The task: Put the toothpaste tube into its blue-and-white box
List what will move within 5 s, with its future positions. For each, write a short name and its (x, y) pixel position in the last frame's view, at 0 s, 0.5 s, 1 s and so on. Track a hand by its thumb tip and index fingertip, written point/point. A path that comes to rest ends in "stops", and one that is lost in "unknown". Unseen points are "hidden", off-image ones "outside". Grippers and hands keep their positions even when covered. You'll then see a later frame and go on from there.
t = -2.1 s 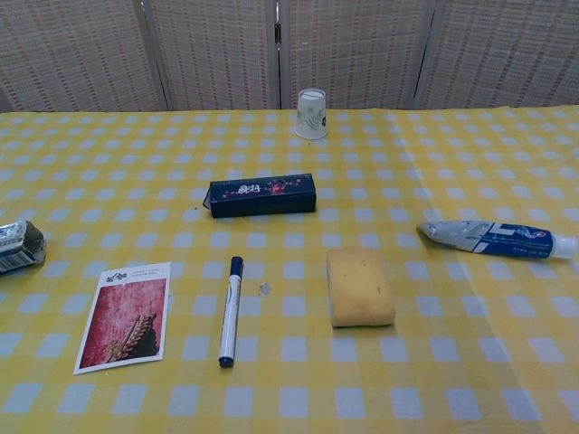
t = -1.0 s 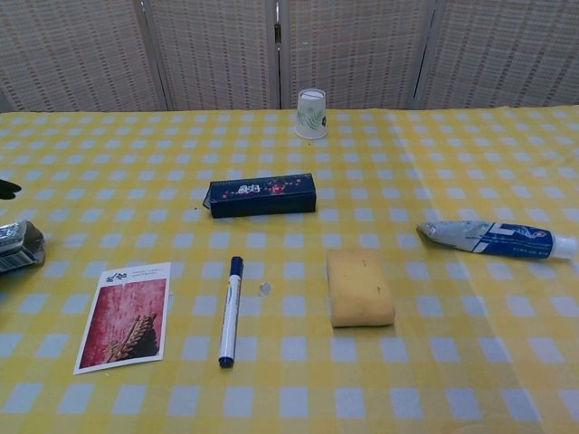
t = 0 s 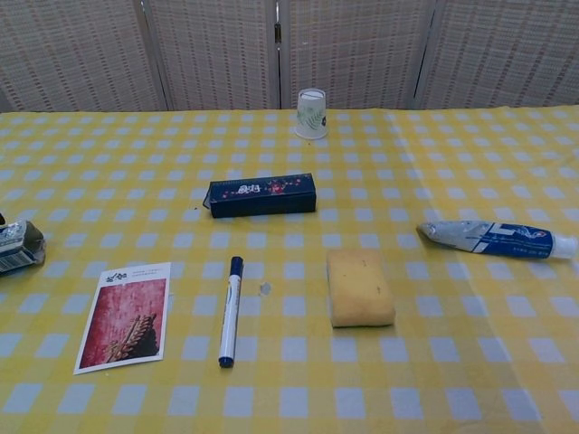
blue-and-white toothpaste box: (16, 248) (16, 250) (15, 248) (11, 244) (23, 235) (35, 242) (33, 241) (38, 249) (34, 243) (30, 236) (26, 231)
left robot hand: (0, 267)/(5, 220) outside outside outside (20, 266)/(26, 193) (47, 270)/(59, 190) (44, 269)/(54, 188) (53, 276)/(65, 193) (46, 272)/(57, 189) (39, 266)/(47, 183) (31, 263)/(39, 180)
right robot hand: outside outside outside outside outside outside (555, 225)/(518, 186) (527, 232)/(496, 200) (493, 237)/(471, 212) (477, 245)/(460, 224) (473, 248)/(457, 225)

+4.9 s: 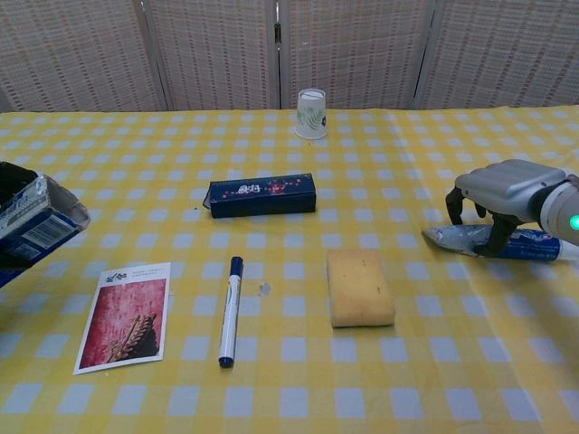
blue-and-white toothpaste box: (27, 232) (24, 227) (22, 225) (48, 243) (104, 255) (170, 249) (223, 225) (262, 233) (281, 216) (273, 198) (247, 184)
toothpaste tube: (504, 243) (501, 237) (492, 199) (436, 105) (390, 19) (368, 16) (357, 16) (351, 15) (337, 18) (328, 38) (307, 62)
left robot hand: (33, 264)/(41, 181) (24, 260)/(33, 177) (22, 259)/(27, 175) (74, 253)/(79, 172) (151, 236)/(147, 156) (219, 228)/(211, 144) (263, 190)/(243, 124) (303, 193)/(277, 129) (318, 174)/(288, 125) (308, 154)/(279, 113) (289, 144)/(263, 106)
right robot hand: (475, 250)/(457, 226) (466, 241)/(457, 221) (457, 192)/(456, 166) (431, 108)/(443, 69) outside outside (364, 0)/(375, 0) (362, 0)/(373, 0) (346, 0)/(357, 0) (337, 0)/(346, 0) (317, 25)/(326, 13)

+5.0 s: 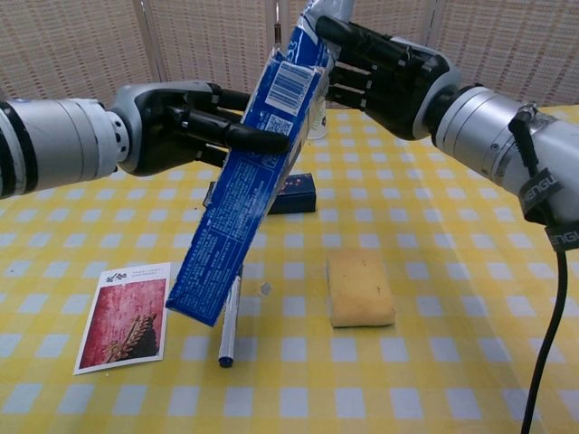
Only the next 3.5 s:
blue-and-white toothpaste box: (247, 184) (257, 183) (277, 155) (280, 163) (244, 170) (153, 187) (104, 192) (102, 221)
toothpaste tube: (307, 62) (298, 64) (293, 95) (282, 163) (242, 181) (150, 194) (101, 196) (98, 223)
left robot hand: (289, 144)/(263, 106) (299, 135)/(271, 93) (317, 96)/(279, 58) (301, 105)/(262, 67) (260, 127)/(228, 76) (180, 177)/(171, 100) (137, 192)/(146, 120) (137, 228)/(171, 164)
right robot hand: (317, 25)/(326, 13) (306, 22)/(315, 13) (319, 4)/(316, 2) (321, 0)/(299, 0) (409, 0)/(372, 0) (563, 0)/(523, 0) (571, 1)/(533, 4) (577, 4)/(530, 23)

